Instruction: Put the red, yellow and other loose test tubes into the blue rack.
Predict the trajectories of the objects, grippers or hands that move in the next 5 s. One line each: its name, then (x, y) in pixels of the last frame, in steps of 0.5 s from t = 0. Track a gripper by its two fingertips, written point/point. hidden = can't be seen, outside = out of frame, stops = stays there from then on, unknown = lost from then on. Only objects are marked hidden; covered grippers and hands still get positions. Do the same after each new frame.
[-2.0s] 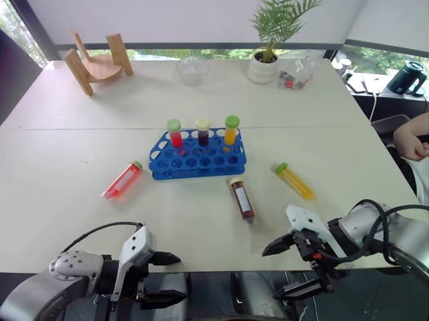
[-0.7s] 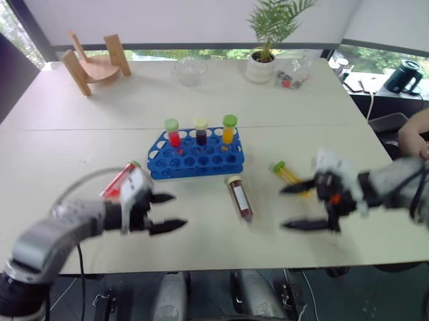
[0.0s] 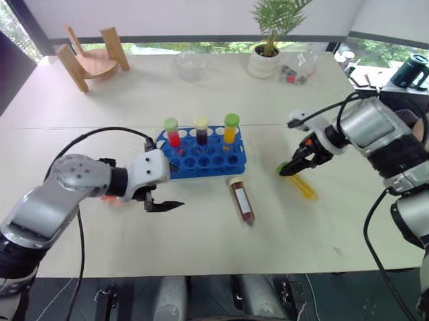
yellow test tube with green cap: (298, 181) (298, 177) (228, 130) (227, 140) (225, 142) (225, 151) stops
brown test tube with cream cap: (242, 201) (239, 199) (237, 199) (235, 199) (235, 199) (235, 199) (233, 198) (235, 199) (241, 189) (213, 161) (205, 152)
red test tube with green cap: (121, 182) (117, 182) (115, 183) (113, 183) (113, 183) (113, 183) (110, 184) (112, 183) (114, 183) (110, 184) (111, 184)
left gripper: (180, 169)/(185, 203) (178, 172)/(184, 205) (147, 169)/(155, 198) (146, 159)/(156, 187) (147, 161)/(160, 189) (151, 160)/(162, 187) (163, 170)/(171, 204) (172, 174)/(181, 206) (161, 171)/(173, 202) (146, 162)/(160, 190) (139, 157)/(152, 184)
right gripper: (281, 169)/(280, 175) (296, 171)/(291, 181) (231, 123)/(219, 134) (231, 133)/(218, 140) (230, 136)/(217, 142) (235, 132)/(216, 148) (258, 175)/(247, 193) (233, 186)/(225, 195) (237, 178)/(232, 189) (213, 150)/(207, 163) (207, 143)/(197, 153)

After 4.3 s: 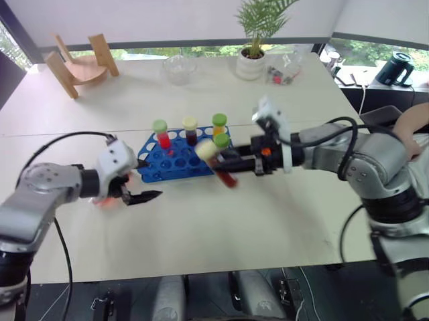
yellow test tube with green cap: (222, 151) (223, 151) (223, 151) (224, 151) (224, 151) (225, 151) (225, 151) (225, 151) (225, 151) (229, 151) (233, 151)
brown test tube with cream cap: (217, 164) (209, 156) (201, 148) (194, 141) (196, 147) (197, 153) (197, 154) (196, 154) (196, 154) (200, 153) (203, 153)
red test tube with green cap: (110, 184) (111, 184) (111, 183) (112, 183) (113, 183) (114, 183) (113, 173) (113, 157) (112, 142) (141, 134) (170, 144)
left gripper: (149, 164)/(163, 193) (142, 159)/(155, 186) (134, 154)/(148, 180) (129, 150)/(142, 175) (120, 143)/(135, 167) (112, 136)/(129, 160) (108, 133)/(122, 151) (114, 134)/(123, 145) (121, 134)/(123, 139) (143, 125)/(151, 128) (168, 133)/(179, 137)
right gripper: (216, 153)/(210, 167) (210, 146)/(201, 157) (203, 138)/(192, 147) (198, 132)/(184, 138) (196, 125)/(176, 141) (194, 118)/(169, 145) (198, 131)/(180, 166) (205, 157)/(195, 195) (213, 183)/(210, 223) (222, 172)/(221, 207) (225, 168)/(224, 198)

